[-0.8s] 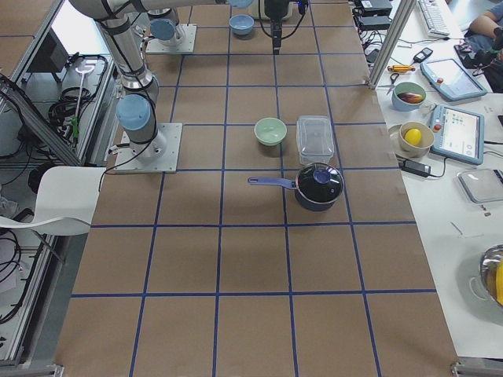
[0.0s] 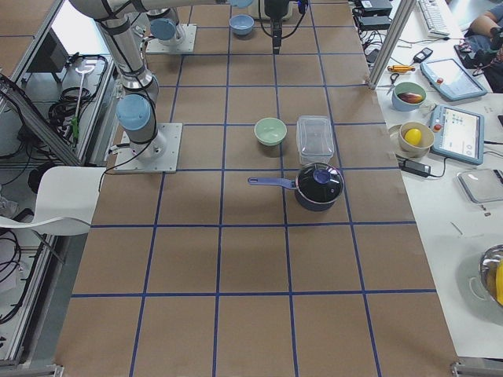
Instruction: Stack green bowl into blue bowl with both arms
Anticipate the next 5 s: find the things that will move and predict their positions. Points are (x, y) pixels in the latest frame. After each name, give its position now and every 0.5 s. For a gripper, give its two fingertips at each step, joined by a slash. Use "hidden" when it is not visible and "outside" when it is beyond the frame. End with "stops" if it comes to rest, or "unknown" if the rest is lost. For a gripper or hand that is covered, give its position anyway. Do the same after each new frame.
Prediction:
blue bowl: (241, 25) (241, 25) (242, 25) (243, 25) (244, 25) (256, 40) (269, 58) (279, 72) (281, 76) hidden hidden
left gripper: outside (238, 22)/(238, 18) (239, 25)/(239, 21) (241, 29)/(241, 25) (243, 33)/(243, 30) (258, 48)/(257, 45) (275, 65)/(273, 63) (286, 75)/(284, 72) (288, 73)/(284, 69) outside outside
right gripper: (276, 54)/(276, 50) (276, 54)/(276, 50) (276, 54)/(276, 50) (276, 54)/(276, 50) (276, 54)/(276, 50) (276, 54)/(276, 50) (276, 55)/(276, 50) (276, 56)/(276, 51) (274, 67)/(274, 62) (272, 104)/(272, 99) (271, 133)/(271, 127)

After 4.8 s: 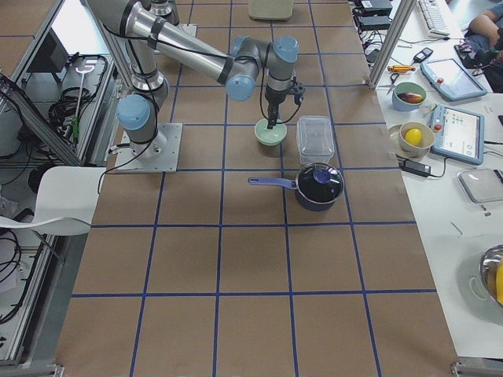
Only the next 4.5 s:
green bowl: (270, 131) (270, 131) (271, 130) (274, 122) (279, 99) (283, 75) stops
right gripper: (270, 130)/(270, 124) (271, 140)/(271, 135) (272, 145)/(272, 140) (274, 134)/(274, 131) (277, 110)/(277, 107) (281, 86)/(281, 83) (284, 78)/(284, 74) (284, 74)/(284, 69) (279, 67)/(279, 62) (273, 60)/(273, 55)

